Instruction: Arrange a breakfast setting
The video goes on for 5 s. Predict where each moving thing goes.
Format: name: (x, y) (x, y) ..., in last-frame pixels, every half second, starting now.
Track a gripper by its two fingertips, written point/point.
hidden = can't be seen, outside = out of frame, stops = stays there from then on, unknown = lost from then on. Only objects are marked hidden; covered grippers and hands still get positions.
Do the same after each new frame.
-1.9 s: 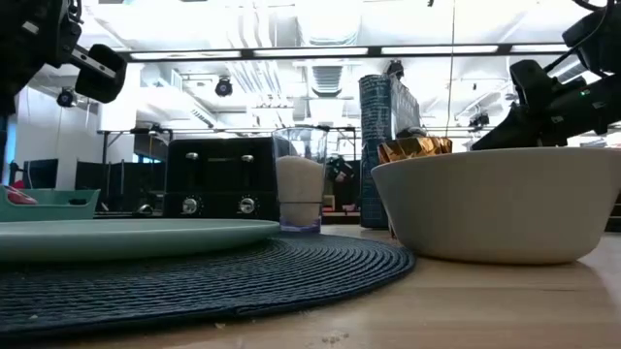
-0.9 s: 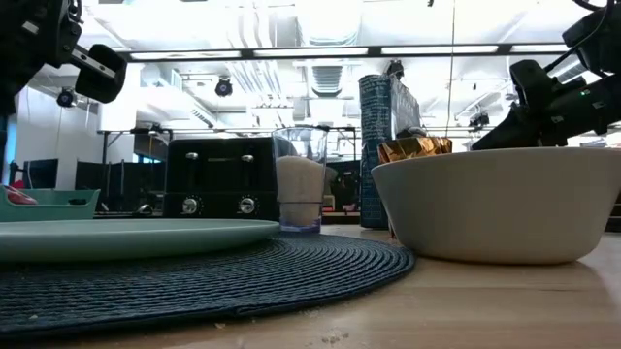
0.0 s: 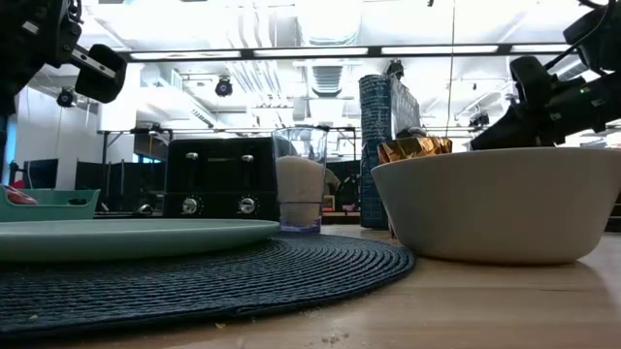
robot's left gripper: outside outside (145, 20)/(145, 20) outside outside (292, 24)/(292, 24) (338, 64)/(338, 64) (349, 96)/(350, 94) (352, 107)/(368, 92) (365, 127)/(387, 114) (371, 129)/(395, 116)
robot's right gripper: (474, 152)/(474, 152) (451, 70)/(452, 71) (440, 38)/(440, 38) (430, 32)/(430, 32) (434, 40)/(434, 40) (443, 30)/(443, 30) (453, 31)/(453, 31) stops

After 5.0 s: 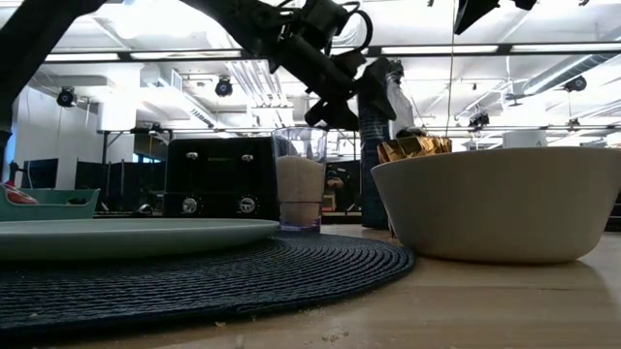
blue Frosted Flakes cereal box: (388, 155) (393, 157) (392, 149) (371, 97) (338, 24) (315, 0) (303, 0) (301, 0) (308, 0) (315, 0) (321, 0)
robot's left gripper: (371, 129)/(395, 116) (375, 127)/(391, 119) (376, 126)/(376, 126) (354, 51)/(354, 51) outside outside outside outside outside (261, 11)/outside (278, 8)/outside
robot's right gripper: (453, 33)/(453, 33) (453, 33)/(453, 33) (453, 33)/(453, 33) (450, 26)/(451, 26) outside outside outside outside outside outside outside

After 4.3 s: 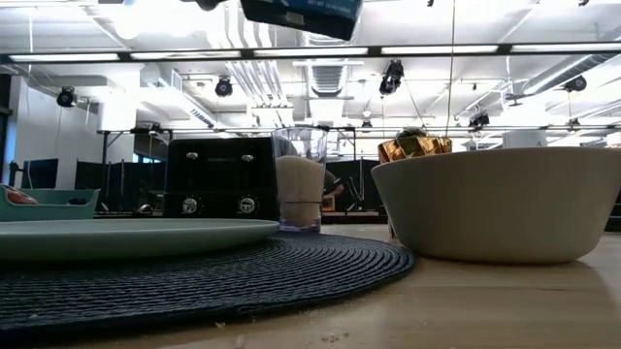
blue Frosted Flakes cereal box: (312, 0) (318, 0) (324, 0) (331, 0) (339, 0) (342, 0) (347, 0) stops
robot's left gripper: outside (269, 7)/outside outside outside outside outside outside outside outside outside outside

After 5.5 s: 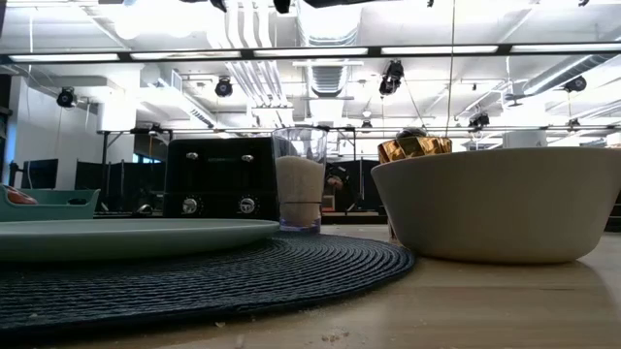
blue Frosted Flakes cereal box: (351, 0) (351, 0) (342, 0) (336, 0) (335, 0) (328, 0) (320, 0) (323, 6) (307, 39) (281, 55) (285, 43)

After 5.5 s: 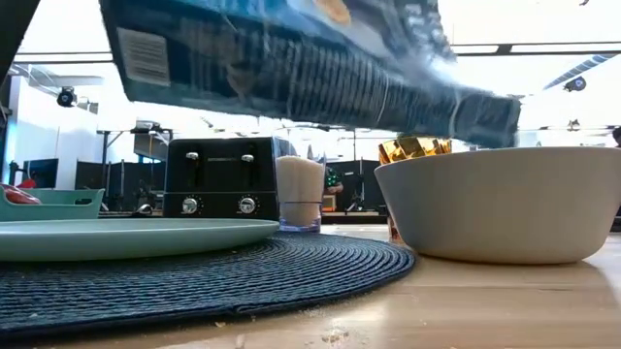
blue Frosted Flakes cereal box: (289, 31) (286, 0) (342, 0) (368, 0) (370, 0) (372, 0) (366, 2) (360, 6) (354, 10) stops

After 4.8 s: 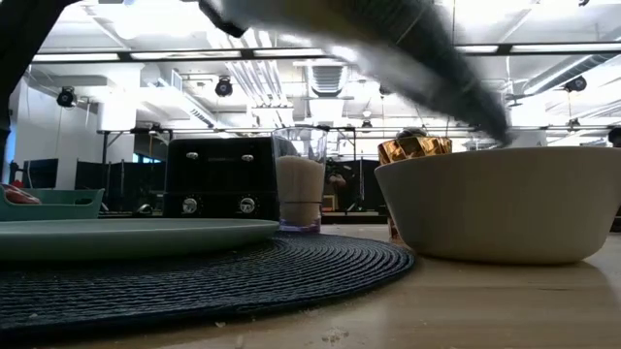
blue Frosted Flakes cereal box: (353, 8) (352, 9) (350, 8) (347, 7) (344, 8) (344, 7) (338, 6) (320, 11) (306, 31) (333, 54) (340, 56)
robot's left gripper: outside (255, 0)/outside outside outside outside (259, 4)/outside (258, 7)/outside (257, 6)/outside (260, 10)/outside (281, 14)/(284, 4) (286, 10)/outside
robot's right gripper: outside outside outside outside outside outside outside outside outside outside (420, 2)/(412, 46)

